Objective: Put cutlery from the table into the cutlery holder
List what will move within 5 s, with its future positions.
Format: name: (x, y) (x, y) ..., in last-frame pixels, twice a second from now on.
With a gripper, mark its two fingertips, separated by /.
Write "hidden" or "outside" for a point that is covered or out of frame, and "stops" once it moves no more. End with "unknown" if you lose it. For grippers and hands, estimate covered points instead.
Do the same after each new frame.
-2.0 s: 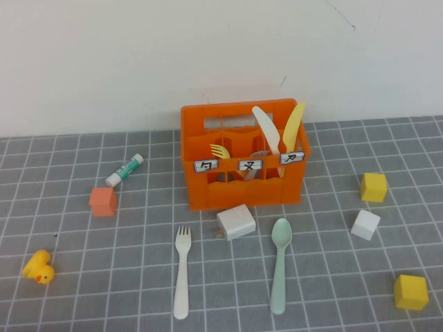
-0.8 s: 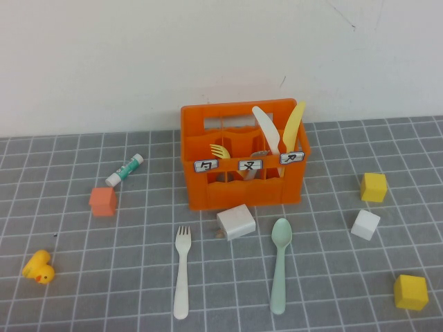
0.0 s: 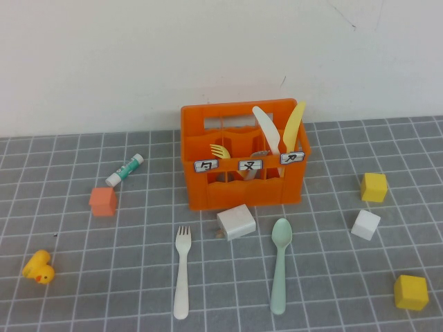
white plastic fork: (182, 272) (182, 272) (182, 272) (182, 272) (182, 272) (182, 272) (182, 272) (182, 272) (182, 272) (179, 271) (176, 251)
robot's left gripper: outside outside outside (17, 270)/(17, 270) (103, 238)/(103, 238) (174, 250)/(174, 250) (176, 243)/(177, 243) (172, 242)/(196, 246) (173, 251)/(194, 254) (176, 251)/(189, 253) (174, 228)/(187, 230)

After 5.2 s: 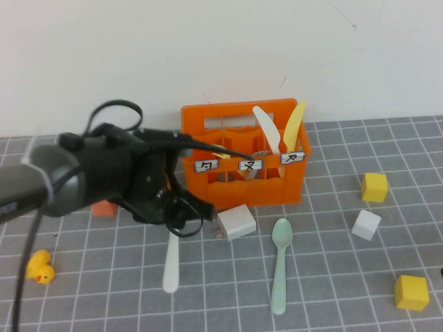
white plastic fork: (174, 243) (184, 153) (219, 90) (253, 91) (249, 105) (242, 136) (237, 154) stops
robot's left gripper: (168, 216)/(182, 219) (154, 132)/(171, 134) (219, 42)/(235, 47) (258, 73)/(271, 82) (244, 88)/(257, 95) (236, 80)/(261, 93) outside (95, 96)/(95, 96) (6, 262)/(7, 262) outside outside
robot's right gripper: outside outside outside outside outside outside (436, 280)/(436, 280) (417, 223)/(417, 223) (323, 260)/(323, 260) (273, 256)/(295, 242) (270, 249)/(292, 241)

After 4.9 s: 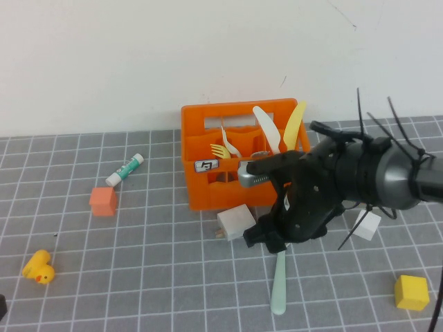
pale green plastic spoon: (280, 266) (280, 266) (288, 264) (227, 158) (205, 119) (193, 98) hidden (214, 161) stops
robot's left gripper: outside outside outside outside outside outside (4, 303)/(4, 303) (1, 298)/(1, 298) outside stops
robot's right gripper: (270, 245)/(293, 237) (271, 260)/(291, 255) (277, 259)/(284, 255) (224, 171)/(231, 166) (166, 65)/(174, 60) (185, 95)/(193, 91) (176, 99)/(203, 87) (183, 3)/(184, 2) (415, 70)/(415, 68) outside outside

